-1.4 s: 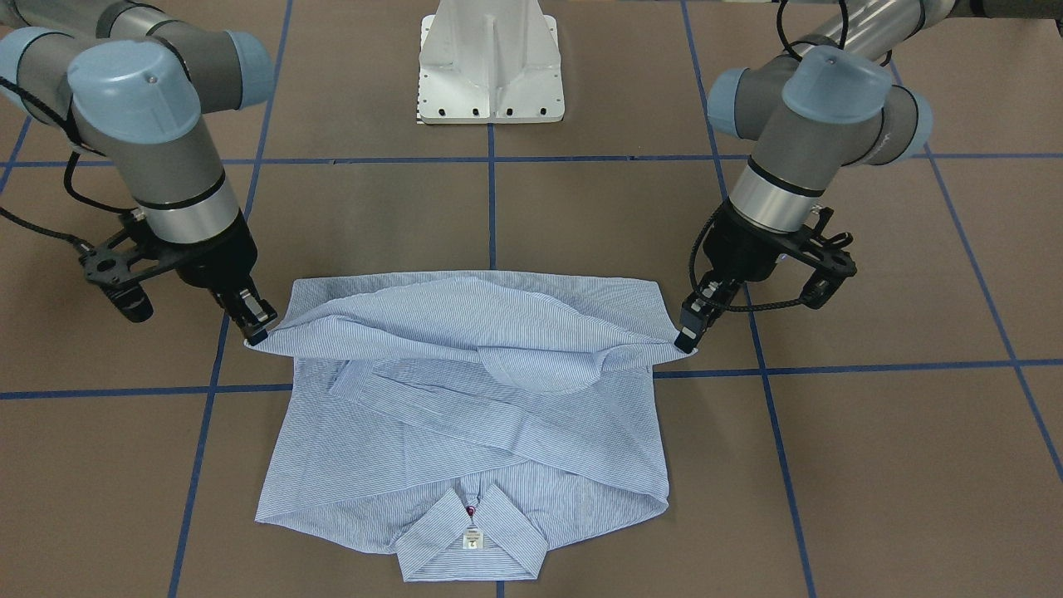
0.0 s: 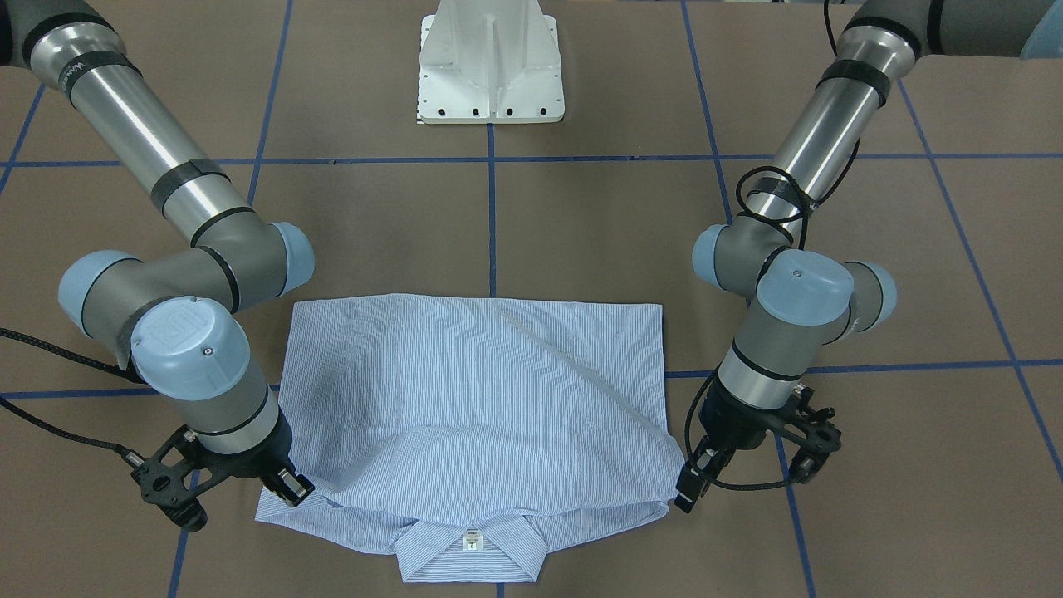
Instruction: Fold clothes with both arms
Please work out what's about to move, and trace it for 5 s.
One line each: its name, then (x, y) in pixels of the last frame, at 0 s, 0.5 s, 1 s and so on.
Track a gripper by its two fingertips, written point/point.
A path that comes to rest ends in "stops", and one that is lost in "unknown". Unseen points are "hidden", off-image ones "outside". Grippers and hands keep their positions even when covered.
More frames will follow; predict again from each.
light blue striped shirt: (472, 429) (472, 429) (472, 429) (472, 429) (472, 429) (472, 429) (472, 429) (463, 410) (450, 383) (436, 351) (420, 290)
robot's left gripper: (693, 495)/(683, 506) (715, 496)/(696, 517) (728, 461)/(710, 479) (733, 455)/(715, 472) (738, 453)/(720, 470) (741, 453)/(722, 469) (742, 453)/(724, 470) (741, 452)/(723, 469) (734, 448)/(715, 463) (706, 414)/(687, 426) (691, 376)/(669, 386)
robot's right gripper: (294, 498)/(280, 485) (290, 519)/(246, 477) (284, 411)/(249, 374) (311, 334)/(279, 305) (328, 322)/(296, 295) (329, 320)/(301, 298) (326, 316)/(310, 304) (319, 306)/(319, 305) (322, 244)/(321, 243) (349, 122)/(348, 122) (374, 66)/(355, 56)

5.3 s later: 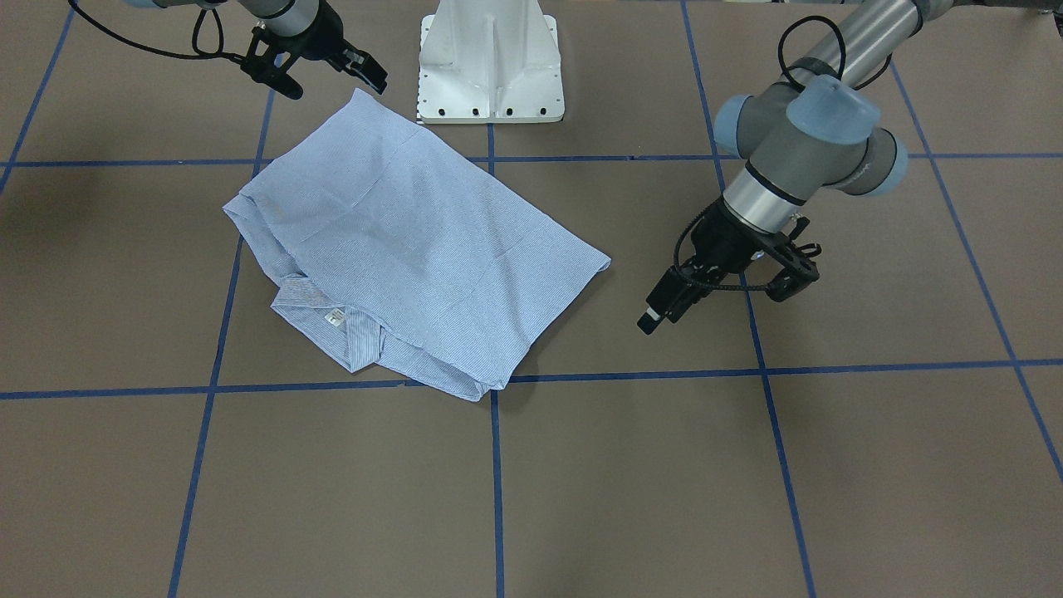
light blue striped shirt: (410, 254) (410, 254) (410, 254) (410, 254) (410, 254) (425, 268) (454, 299) (469, 325) (485, 350) stops
robot's left gripper: (667, 326)/(644, 335) (623, 263)/(599, 272) (612, 254)/(588, 263) (606, 256)/(586, 264) (596, 261)/(589, 264) (601, 275)/(601, 275) (628, 393)/(627, 393) (626, 481)/(625, 481) (642, 442)/(611, 450) (657, 406)/(626, 414) (663, 403)/(630, 411)
robot's right gripper: (381, 89)/(346, 70) (358, 170)/(323, 142) (356, 199)/(321, 169) (352, 200)/(318, 169) (353, 198)/(319, 168) (355, 196)/(321, 166) (354, 198)/(321, 168) (369, 213)/(335, 184) (405, 210)/(369, 188) stops

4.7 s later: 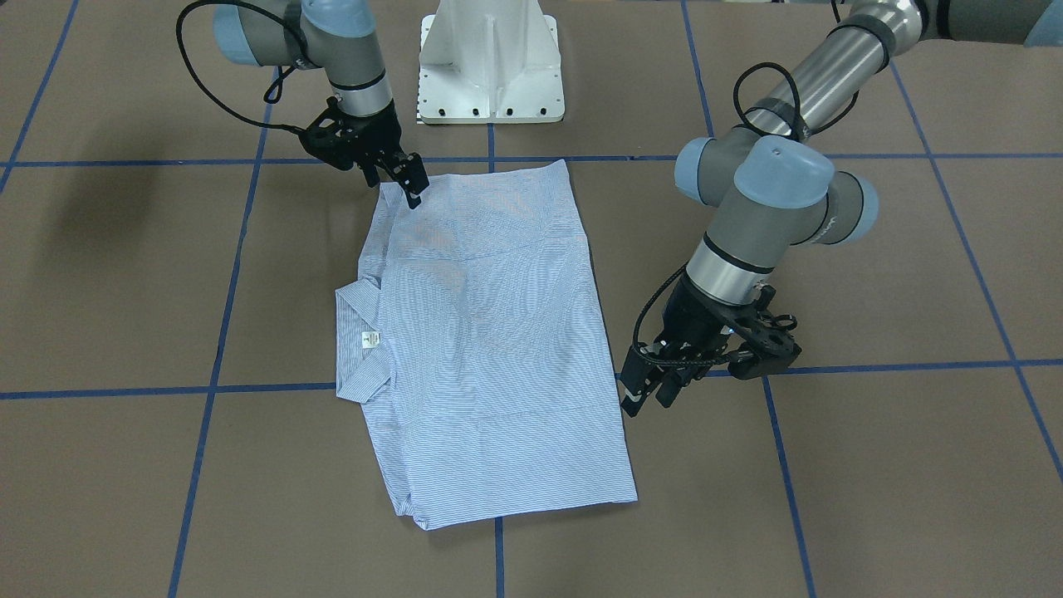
light blue striped shirt: (485, 350) (485, 350) (485, 350) (484, 349) (483, 347) (482, 340) (481, 332) stops
robot's left gripper: (660, 404)/(628, 412) (663, 403)/(630, 411) (666, 399)/(634, 407) (667, 393)/(635, 400) (669, 384)/(637, 390) (674, 297)/(649, 302) (623, 204)/(604, 210) (586, 173)/(567, 179) (572, 174)/(556, 179) (567, 175)/(559, 177) (565, 175)/(565, 175)
robot's right gripper: (415, 206)/(377, 187) (411, 210)/(374, 190) (404, 210)/(380, 196) (400, 207)/(389, 200) (394, 198)/(394, 198) (393, 186)/(393, 185) (398, 172)/(398, 171) stops

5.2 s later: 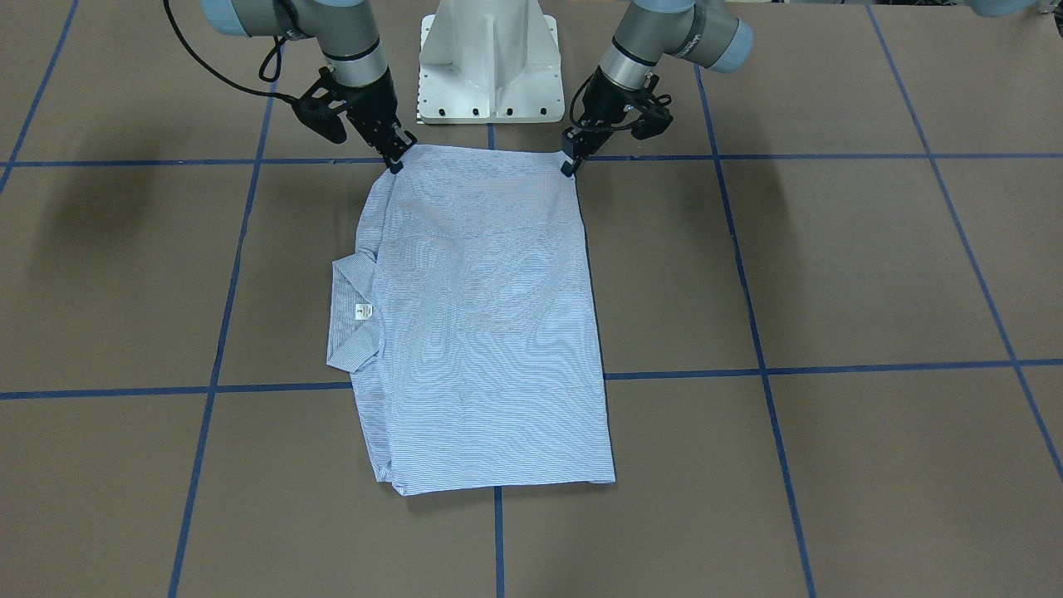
light blue striped shirt: (480, 324) (480, 324) (480, 324) (480, 323) (482, 319) (472, 279) (470, 292) (470, 315) (472, 335) (475, 351) (475, 372)
robot's left gripper: (564, 175)/(564, 175) (564, 171)/(560, 173) (560, 165)/(556, 166) (557, 160)/(556, 160) (555, 145)/(555, 145) (547, 97)/(547, 97) (550, 129)/(550, 129) (564, 233)/(563, 233) (584, 308)/(583, 308) (593, 348)/(593, 349) (603, 390)/(602, 391)
robot's right gripper: (397, 171)/(396, 171) (397, 170)/(397, 170) (398, 170)/(397, 170) (398, 171)/(397, 170) (399, 165)/(398, 165) (384, 117)/(383, 117) (369, 157)/(368, 156) (362, 233)/(362, 232) (370, 312)/(369, 311) (389, 377)/(388, 376) (397, 436)/(396, 435)

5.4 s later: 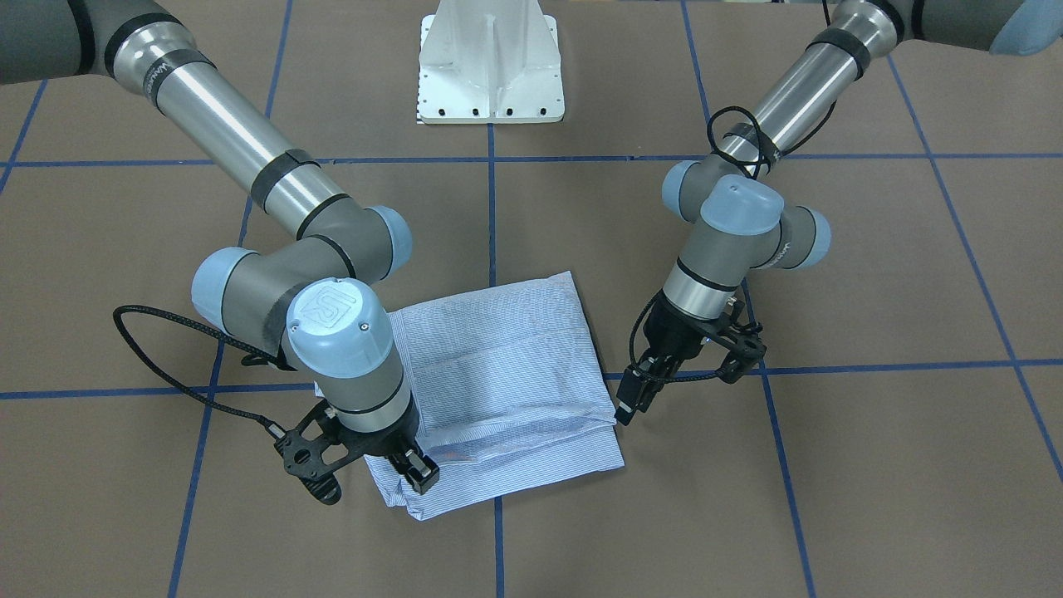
robot's left gripper: (636, 413)/(624, 422) (667, 421)/(647, 433) (741, 400)/(715, 403) (887, 373)/(855, 366) (1032, 327)/(994, 315) outside/(1043, 273) outside/(1058, 265) outside/(1049, 257) outside/(1043, 240) outside/(1049, 258) outside/(1061, 256)
robot's right gripper: (417, 485)/(392, 457) (382, 528)/(334, 481) (267, 528)/(208, 495) (94, 478)/(26, 467) outside outside outside outside outside outside outside

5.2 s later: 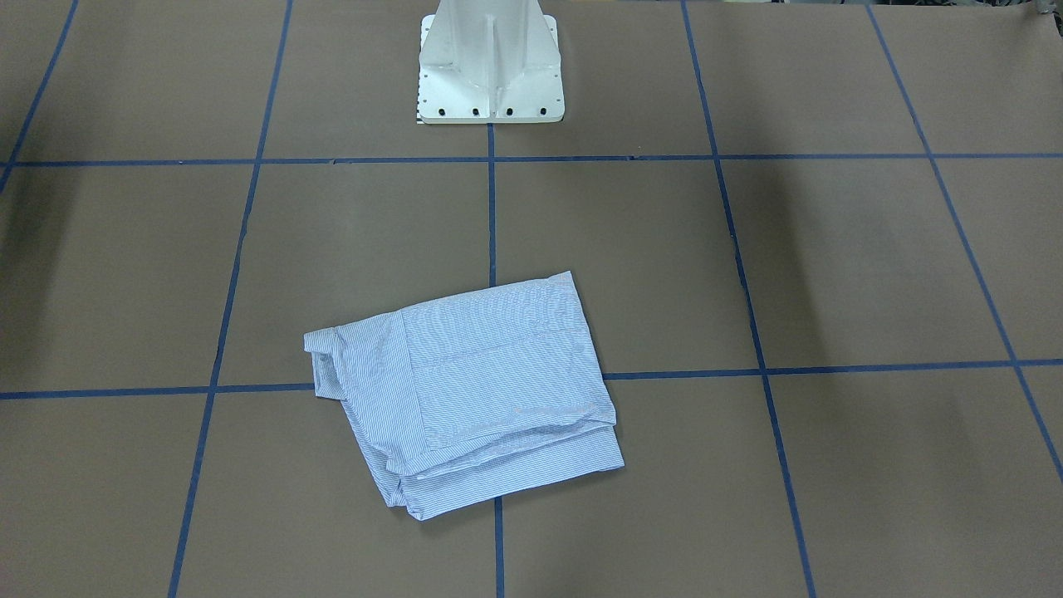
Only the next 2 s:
robot's left gripper: outside outside stops

